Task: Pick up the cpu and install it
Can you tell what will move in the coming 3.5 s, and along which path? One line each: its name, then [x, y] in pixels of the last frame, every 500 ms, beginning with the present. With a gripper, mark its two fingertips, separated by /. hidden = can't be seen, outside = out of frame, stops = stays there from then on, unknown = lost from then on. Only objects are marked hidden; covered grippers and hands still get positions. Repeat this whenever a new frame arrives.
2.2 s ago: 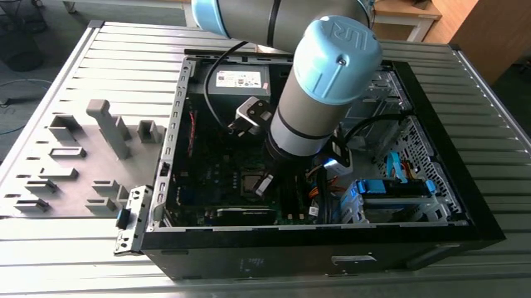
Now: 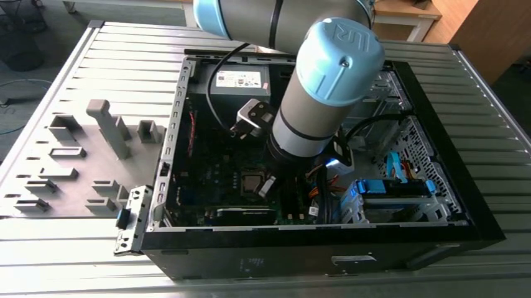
gripper: [274, 192]/[274, 192] [274, 192]/[274, 192] [274, 193]/[274, 193] [273, 194]/[273, 195] [274, 192]/[273, 193] [275, 187]/[274, 187] [276, 181]/[275, 181] [276, 178]/[275, 179]

